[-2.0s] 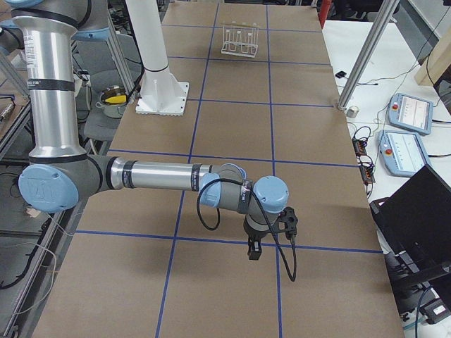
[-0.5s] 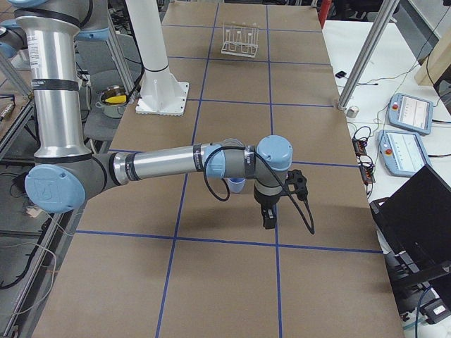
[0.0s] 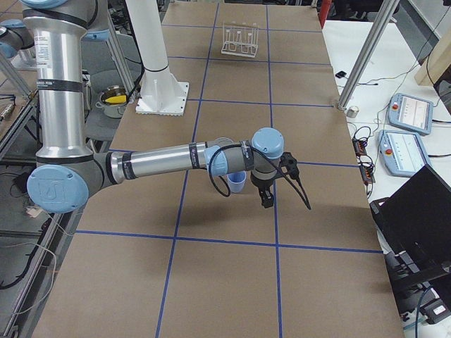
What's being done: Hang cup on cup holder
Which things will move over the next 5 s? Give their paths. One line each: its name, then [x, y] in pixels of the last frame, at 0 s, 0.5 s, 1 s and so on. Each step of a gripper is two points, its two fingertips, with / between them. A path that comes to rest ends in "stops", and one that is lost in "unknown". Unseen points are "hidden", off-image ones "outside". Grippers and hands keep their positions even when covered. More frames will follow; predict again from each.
light blue cup: [236, 182] [236, 182] [236, 182] [235, 180] [235, 177] [235, 176] hidden hidden hidden [229, 60] [227, 50]
robot's left gripper: outside outside outside outside outside outside outside outside [267, 9]/[267, 6] [264, 17]/[265, 7] [252, 22]/[255, 6]
robot's right gripper: [256, 182]/[265, 204] [244, 177]/[254, 196] [239, 175]/[249, 193] [236, 177]/[246, 195] [238, 185]/[241, 188] [239, 170]/[240, 171] [251, 137]/[251, 138] [254, 110]/[254, 111] [243, 88]/[243, 89] [231, 72]/[231, 73] [224, 52]/[224, 53]

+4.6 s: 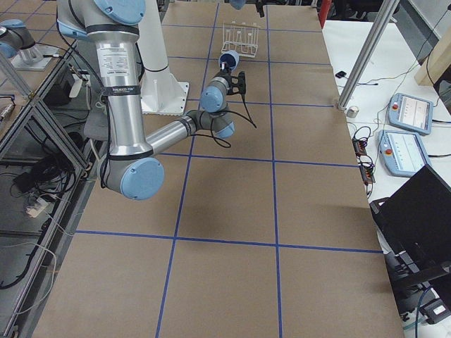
light blue cup: [229, 60] [227, 47] [225, 34] [223, 25] [224, 25] [224, 25] [223, 25] [224, 25] [224, 26] [232, 24] [246, 22]
robot's left gripper: [261, 19]/[264, 6] [249, 23]/[253, 6] [243, 25]/[248, 8] [235, 28]/[241, 10] [227, 30]/[233, 13] [224, 29]/[230, 11] [224, 30]/[230, 12] [224, 30]/[229, 14] [224, 29]/[229, 16] [230, 27]/[234, 14] [247, 23]/[250, 12]
robot's right gripper: [228, 67]/[228, 68] [223, 48]/[224, 49] [223, 39]/[224, 40] [225, 37]/[225, 38] [225, 37]/[225, 38] [225, 38]/[225, 39] [224, 37]/[224, 38] [224, 36]/[224, 38] [223, 29]/[225, 43] [225, 31]/[227, 51] [252, 48]/[255, 70]

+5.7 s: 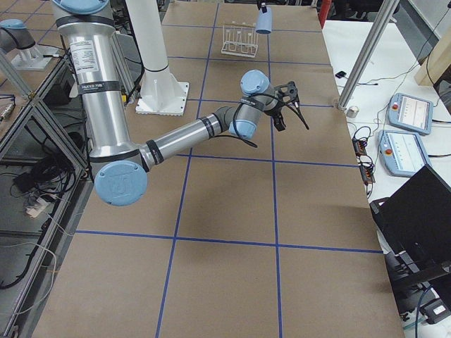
light blue cup: [264, 20] [263, 18] [261, 15] [259, 15] [254, 20] [253, 24] [252, 27] [251, 31] [250, 34] [249, 38] [249, 41]
robot's left gripper: [264, 18]/[265, 14] [268, 14]/[268, 13] [265, 6]/[265, 9] [260, 7]/[259, 12] [255, 13]/[254, 19] [253, 16]/[253, 22] [253, 19]/[253, 25] [253, 23]/[252, 30] [252, 26]/[251, 33] stops
robot's right gripper: [279, 106]/[284, 125] [279, 136]/[286, 154] [270, 158]/[277, 177] [263, 173]/[267, 193] stops

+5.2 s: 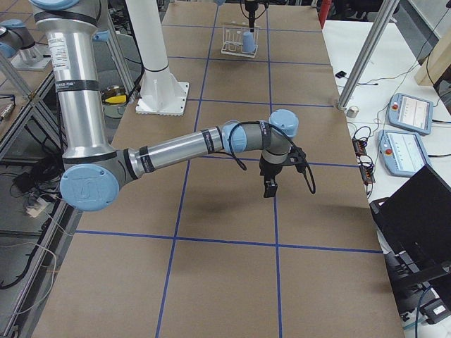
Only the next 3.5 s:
robot's left gripper: [253, 24]/[252, 33] [260, 9]/[259, 18] outside outside outside stops
robot's right gripper: [263, 176]/[266, 196] [261, 178]/[264, 198] [259, 185]/[261, 207] [249, 201]/[249, 224] [239, 211]/[239, 236] stops

